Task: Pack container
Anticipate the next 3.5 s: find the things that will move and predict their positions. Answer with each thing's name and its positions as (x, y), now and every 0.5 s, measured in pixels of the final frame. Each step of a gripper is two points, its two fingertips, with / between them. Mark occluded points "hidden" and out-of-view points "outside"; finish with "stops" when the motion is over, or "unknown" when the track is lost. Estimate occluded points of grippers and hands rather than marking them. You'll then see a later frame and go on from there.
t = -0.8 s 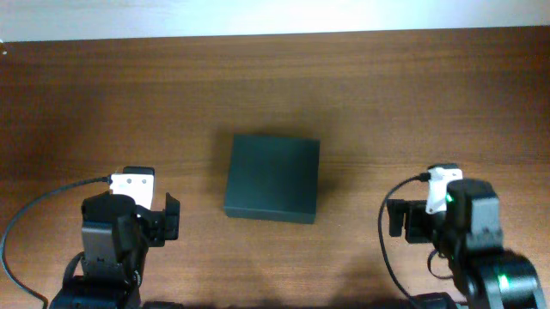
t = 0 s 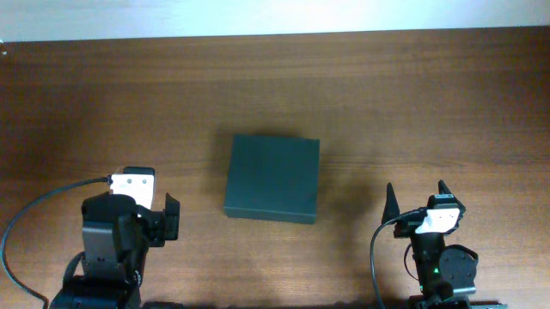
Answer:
robot's left gripper: (111, 196)/(167, 197) (111, 196)/(167, 197) (110, 196)/(166, 197) (126, 193)/(179, 190) (137, 195)/(184, 188) (141, 194)/(186, 188) stops

